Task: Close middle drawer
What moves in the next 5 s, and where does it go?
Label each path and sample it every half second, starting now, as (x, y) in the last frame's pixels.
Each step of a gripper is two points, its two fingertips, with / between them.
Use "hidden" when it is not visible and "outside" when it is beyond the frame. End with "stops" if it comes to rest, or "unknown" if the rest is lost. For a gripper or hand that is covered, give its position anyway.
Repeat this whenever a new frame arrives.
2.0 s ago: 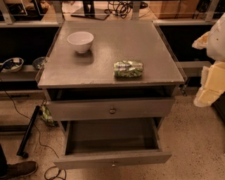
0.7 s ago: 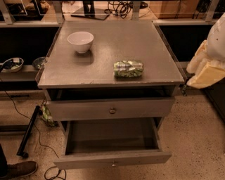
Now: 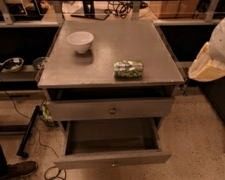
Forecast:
robot gripper: (189, 73)/(190, 77) (192, 89)/(193, 93) (190, 112)/(191, 116) (184, 124)/(185, 128) (184, 129)/(185, 133) (179, 146)/(180, 150) (172, 162)/(173, 167) (169, 167)/(170, 171) (162, 175)/(163, 176) (156, 179)/(157, 179) (152, 179)/(154, 179)

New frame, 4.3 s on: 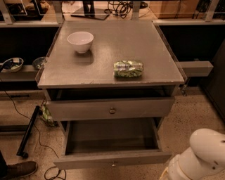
robot gripper: (157, 179)/(159, 179) (153, 179)/(155, 179) (150, 179)/(151, 179) (146, 179)/(147, 179) (139, 179)/(141, 179) (140, 179)/(141, 179) (138, 176)/(139, 177) (135, 170)/(136, 173) (134, 168)/(135, 171) (131, 165)/(131, 168) (128, 162)/(129, 165)

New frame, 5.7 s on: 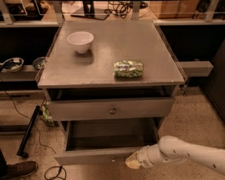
gray wooden drawer with knob: (112, 140) (111, 139) (111, 137) (111, 137) (111, 136) (111, 135) (111, 135) (111, 134) (111, 133) (111, 130) (111, 129)
robot gripper: (126, 160)/(126, 163) (122, 157)/(123, 160) (118, 153)/(119, 155) (120, 153)/(120, 156) (119, 152)/(119, 155) (117, 149)/(117, 152) (117, 149)/(117, 152) (116, 149)/(116, 151) (116, 147)/(116, 150) (114, 144)/(114, 147) (113, 143)/(114, 146)

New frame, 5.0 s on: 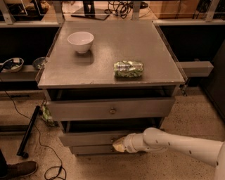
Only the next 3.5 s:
robot gripper: (113, 143)/(114, 146) (112, 140)/(112, 143) (111, 139)/(112, 142) (111, 138)/(111, 141) (110, 138)/(110, 141) (109, 138)/(110, 141) (111, 139)/(111, 142) (115, 145)/(115, 148)

